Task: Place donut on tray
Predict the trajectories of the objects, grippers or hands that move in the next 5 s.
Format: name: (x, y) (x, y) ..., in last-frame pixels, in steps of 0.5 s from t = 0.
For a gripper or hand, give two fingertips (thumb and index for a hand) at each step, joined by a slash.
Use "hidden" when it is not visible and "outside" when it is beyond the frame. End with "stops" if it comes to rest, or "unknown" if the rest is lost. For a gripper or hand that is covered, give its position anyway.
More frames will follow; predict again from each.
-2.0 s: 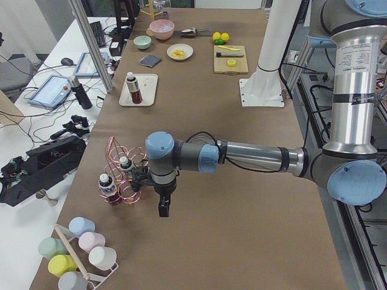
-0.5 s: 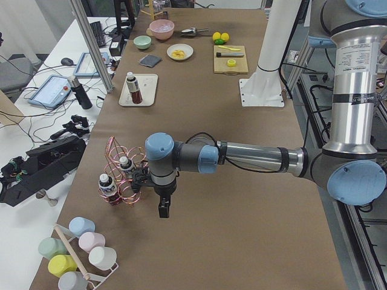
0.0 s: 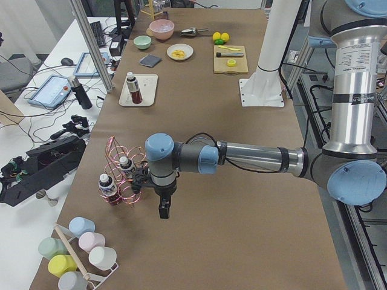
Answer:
right gripper (far arm): outside outside outside outside outside (186, 22)/(187, 22) (184, 32)/(185, 31) (182, 42)/(183, 40) (182, 47)/(183, 45) stops

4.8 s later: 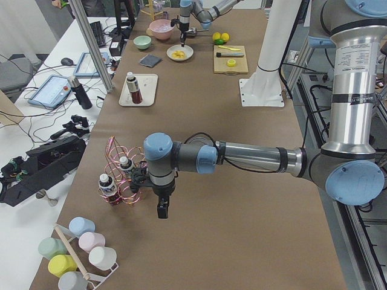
white plate: (180, 53) (178, 53) (167, 58) (156, 62) (147, 67) (144, 73) (141, 79) (140, 82) stops
yellow donut: (178, 55) (176, 56) (165, 61) (154, 65) (145, 70) (142, 76) (139, 82) (138, 84) stops
left gripper (near arm): (163, 217)/(163, 215) (163, 218)/(163, 216) (164, 219)/(164, 217) (165, 220)/(165, 217) (166, 221)/(166, 218) (165, 221)/(165, 219) (165, 222)/(165, 219) (165, 222)/(165, 220) (166, 223)/(166, 220) stops
right gripper (far arm): (183, 47)/(183, 46) (181, 46)/(182, 45) (171, 50)/(173, 49) (162, 55)/(163, 54) (153, 60)/(155, 59) (151, 65)/(152, 64) (148, 70)/(149, 69) (146, 69)/(149, 68) (145, 63)/(150, 61) (147, 56)/(153, 54) (158, 43)/(163, 42)
human hand on the left: (61, 4)/(60, 8) (53, 4)/(51, 8) outside outside outside outside (24, 18)/(24, 22) (21, 25)/(21, 30) (17, 38)/(16, 43) (13, 47)/(13, 52) (12, 43)/(12, 48)

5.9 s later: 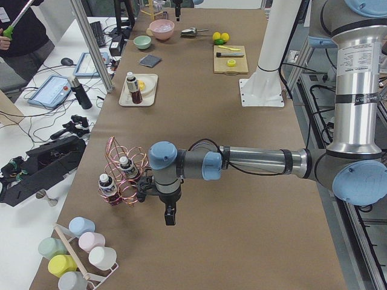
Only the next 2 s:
human hand on the right: outside outside (27, 25)/(31, 33) (40, 30)/(44, 36) (61, 37)/(66, 40)

